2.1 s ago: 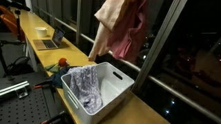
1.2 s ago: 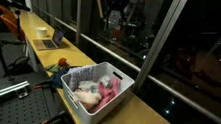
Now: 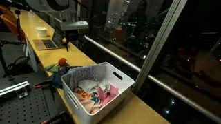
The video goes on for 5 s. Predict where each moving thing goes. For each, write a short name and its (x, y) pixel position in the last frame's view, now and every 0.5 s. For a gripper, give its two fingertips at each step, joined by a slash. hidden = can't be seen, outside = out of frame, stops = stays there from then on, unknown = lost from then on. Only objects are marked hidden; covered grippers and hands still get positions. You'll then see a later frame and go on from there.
pink garment: (107, 95) (107, 95) (107, 95) (107, 95) (107, 95) (110, 98) (111, 98) (112, 97) hidden hidden hidden
peach printed garment: (88, 101) (88, 101) (88, 101) (88, 101) (88, 101) (90, 104) (94, 105) (99, 105) hidden hidden hidden
lavender patterned cloth: (84, 85) (84, 85) (84, 85) (84, 85) (84, 85) (84, 78) (93, 69) (105, 60) (104, 79) (100, 97) (100, 97)
gripper: (82, 49)/(69, 51) (83, 60)/(71, 64) (86, 71)/(75, 74) (84, 79)/(76, 81) (82, 77)/(80, 77) (87, 66)/(86, 66) (100, 45)/(99, 46) (120, 23)/(118, 24) (123, 32)/(117, 34) (120, 35)/(105, 40) (89, 43)/(74, 44)

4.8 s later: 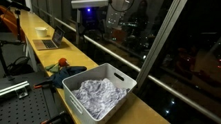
navy blue garment: (67, 76) (67, 76) (67, 76) (67, 76) (67, 76) (69, 77) (75, 75) (83, 68) (97, 54) (105, 48) (110, 47)
gripper: (103, 41)/(87, 44) (72, 47)/(57, 47) (66, 58)/(52, 60) (73, 66)/(60, 67) (78, 74)/(66, 74) (79, 77)/(72, 76) (81, 73)/(80, 73) (90, 55)/(89, 55) (102, 34)/(101, 34) (116, 5)/(114, 5) (120, 8)/(119, 9)

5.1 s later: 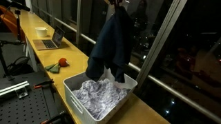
navy blue garment: (112, 46) (98, 87) (97, 90) stops
red plush vegetable with green leaves: (57, 65) (57, 65) (57, 65) (57, 65) (57, 65) (57, 65) (57, 65) (58, 66) (60, 67) (65, 67) (79, 66)
gripper: (120, 14)/(119, 15) (123, 27)/(111, 28) (95, 36)/(80, 34) (72, 44)/(58, 44) (70, 46)/(58, 48) (74, 47)/(63, 48) (72, 58)/(62, 57) (68, 60)/(58, 59) (69, 66)/(65, 65) (70, 66)/(69, 66) (84, 64)/(82, 64)

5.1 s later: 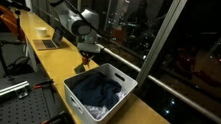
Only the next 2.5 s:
red plush vegetable with green leaves: (83, 65) (92, 61) (94, 63) (93, 72) (93, 79) (93, 79)
gripper: (87, 62)/(86, 61) (100, 53)/(98, 53) (103, 54)/(101, 54) (104, 58)/(95, 56) (105, 55)/(88, 52) (104, 55)/(87, 52)

